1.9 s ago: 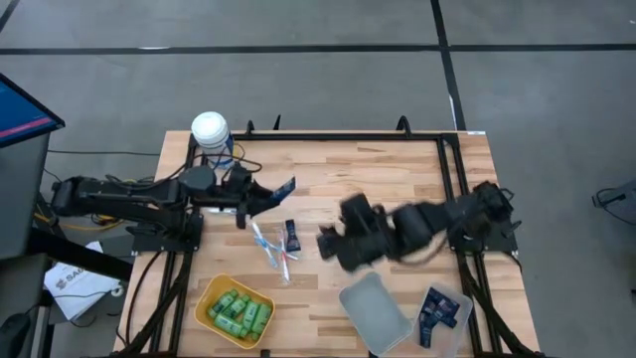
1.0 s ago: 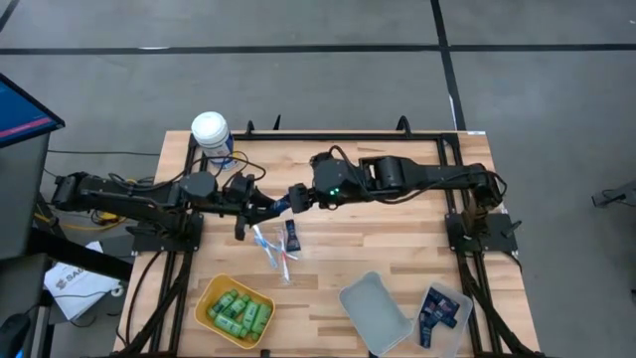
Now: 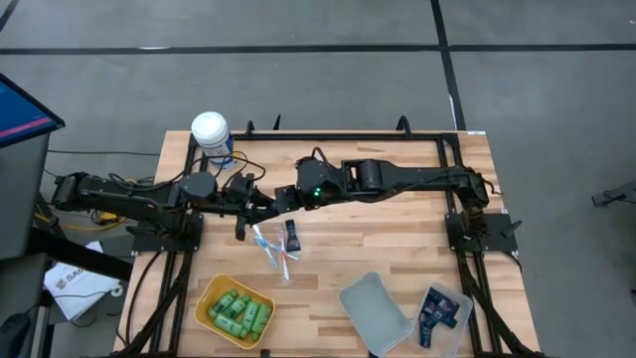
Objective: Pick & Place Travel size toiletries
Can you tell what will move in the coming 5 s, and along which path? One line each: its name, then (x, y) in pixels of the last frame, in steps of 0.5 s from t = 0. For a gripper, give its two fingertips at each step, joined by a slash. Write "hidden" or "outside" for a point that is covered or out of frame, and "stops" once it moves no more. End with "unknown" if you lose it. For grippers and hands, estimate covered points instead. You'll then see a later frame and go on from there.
robot's left gripper: (281, 204)/(280, 212) (281, 208)/(279, 218) (279, 219)/(273, 233) (279, 219)/(273, 233) (279, 218)/(274, 232) (279, 218)/(274, 232) (280, 214)/(276, 228) (290, 220)/(291, 235) (294, 221)/(289, 237) (303, 218)/(297, 233) (296, 221)/(292, 236)
robot's right gripper: (279, 200)/(283, 199) (282, 201)/(283, 200) (316, 227)/(317, 226) (391, 301)/(393, 300) (445, 330)/(447, 330) (444, 330)/(448, 329) (436, 331)/(454, 325) (427, 326)/(447, 320) (424, 325)/(443, 318) stops

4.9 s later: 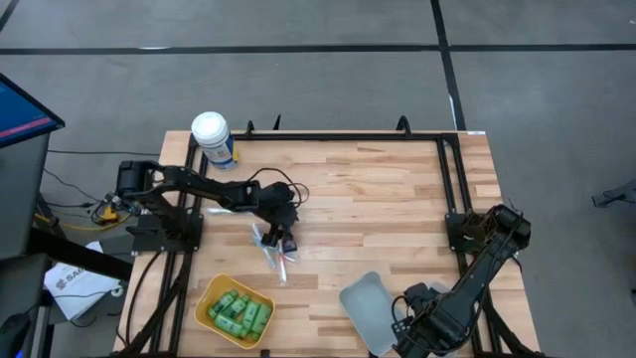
dark blue toothpaste tube: (288, 238) (284, 238) (284, 237) (284, 237) (284, 237) (285, 236) (286, 236) (289, 237) (290, 238) (292, 237) (301, 223)
robot's left gripper: (298, 221)/(293, 236) (291, 199)/(295, 212) (283, 213)/(282, 228) (285, 216)/(280, 231) (282, 216)/(277, 230) (284, 215)/(279, 229) (286, 218)/(281, 231) (288, 221)/(284, 232) (287, 222)/(285, 230) (287, 223)/(286, 228) (289, 208)/(289, 213)
robot's right gripper: (421, 328)/(439, 321) (415, 323)/(434, 316) (414, 323)/(433, 316) (414, 322)/(432, 315) (414, 323)/(432, 315) (412, 324)/(431, 317) (411, 323)/(430, 316) (411, 324)/(430, 316) (410, 325)/(428, 318) (410, 326)/(428, 318) (404, 322)/(422, 315)

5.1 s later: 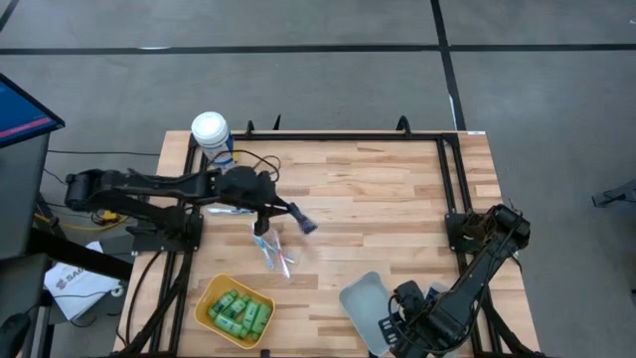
dark blue toothpaste tube: (303, 220) (331, 239) (331, 239) hidden hidden hidden hidden hidden hidden hidden hidden
robot's left gripper: (289, 207)/(289, 212) (284, 213)/(284, 214) (268, 212)/(265, 219) (243, 213)/(233, 223) (239, 214)/(229, 224) (239, 214)/(229, 224) (230, 211)/(218, 220) (225, 209)/(214, 219) (230, 211)/(219, 220) (236, 213)/(226, 223) (244, 203)/(247, 213)
robot's right gripper: (398, 321)/(416, 314) (351, 289)/(366, 277) (325, 237)/(342, 235) (315, 238)/(331, 236) (320, 250)/(335, 248) (325, 251)/(329, 250) (337, 249)/(340, 248) (410, 296)/(412, 296) (453, 320)/(457, 320) (438, 335)/(448, 333) (428, 337)/(452, 333)

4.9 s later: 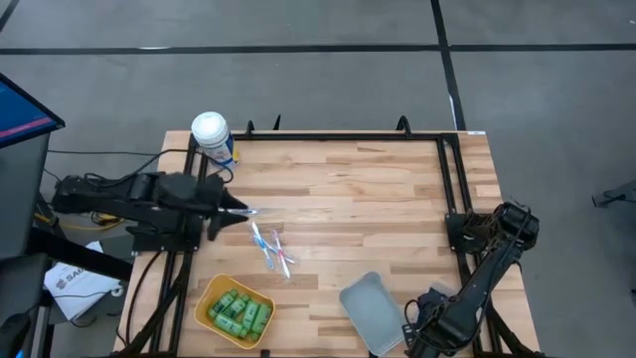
wrapped blue toothbrush: (262, 246) (262, 246) (262, 246) (262, 246) (261, 247) (256, 248) (252, 247) (260, 239) (268, 231) (275, 225) (278, 224)
gray plastic bin: (376, 313) (376, 313) (376, 313) (376, 313) (376, 313) (376, 313) (376, 313) (368, 310) (361, 308) (355, 305) (355, 305)
robot's left gripper: (248, 208)/(249, 218) (247, 209)/(253, 222) (246, 219)/(260, 227) (250, 221)/(265, 226) (251, 227)/(266, 231) (253, 227)/(260, 229) (258, 226)/(262, 226) (264, 215)/(266, 215) (279, 199)/(279, 199) stops
robot's right gripper: (429, 337)/(453, 333) (426, 335)/(449, 331) (426, 335)/(449, 331) (425, 335)/(449, 331) (422, 333)/(444, 328) (422, 332)/(444, 327) (419, 333)/(441, 328) (388, 315)/(410, 309) (325, 270)/(344, 259) (274, 228)/(288, 217) (272, 218)/(286, 207)

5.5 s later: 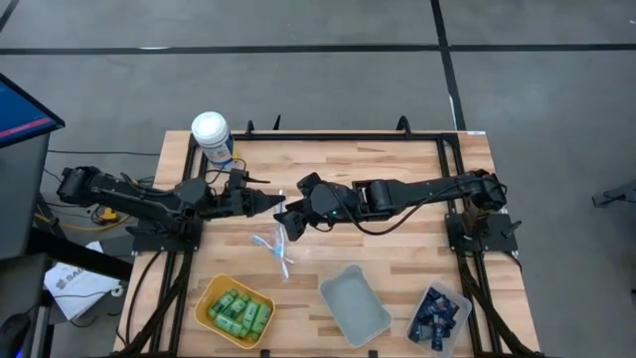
wrapped blue toothbrush: (280, 223) (283, 222) (285, 224) (319, 257) (353, 292) (357, 302) (356, 304) stops
robot's left gripper: (285, 198)/(284, 198) (285, 197)/(284, 197) (286, 202)/(284, 203) (287, 223)/(283, 229) (287, 224)/(283, 234) (287, 224)/(283, 233) (287, 224)/(283, 233) (286, 225)/(283, 236) (265, 208)/(271, 221) (248, 196)/(255, 210) (245, 206)/(250, 220)
robot's right gripper: (275, 215)/(286, 207) (278, 209)/(281, 207) (280, 211)/(281, 211) (305, 242)/(306, 241) (351, 284)/(352, 283) (350, 292)/(351, 291) (352, 296)/(353, 295) (349, 297)/(353, 293) (341, 297)/(353, 285) stops

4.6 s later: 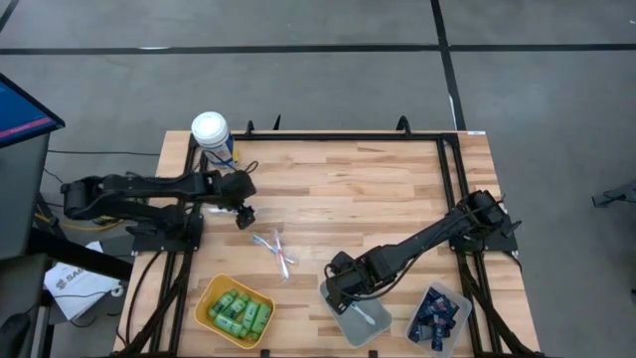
wrapped light blue toothbrush: (233, 211) (233, 211) (237, 217) (245, 212) (263, 190) (264, 194) (266, 196) (268, 200) (302, 220) (337, 265) (355, 307)
robot's left gripper: (247, 198)/(254, 211) (246, 208)/(250, 220) (250, 212)/(251, 213) (259, 201)/(259, 201) (263, 176)/(263, 176) (262, 180)/(262, 180) (265, 180)/(265, 180) (269, 181)/(269, 181) (270, 191)/(266, 197) (270, 193)/(266, 201) (273, 195)/(270, 202)
robot's right gripper: (340, 295)/(350, 284) (340, 295)/(350, 284) (339, 295)/(350, 284) (324, 288)/(334, 277) (273, 241)/(282, 232) (265, 207)/(272, 199) (263, 199)/(267, 193) (265, 199)/(265, 198) (290, 217)/(290, 216) (348, 279)/(349, 279) (356, 301)/(356, 300)

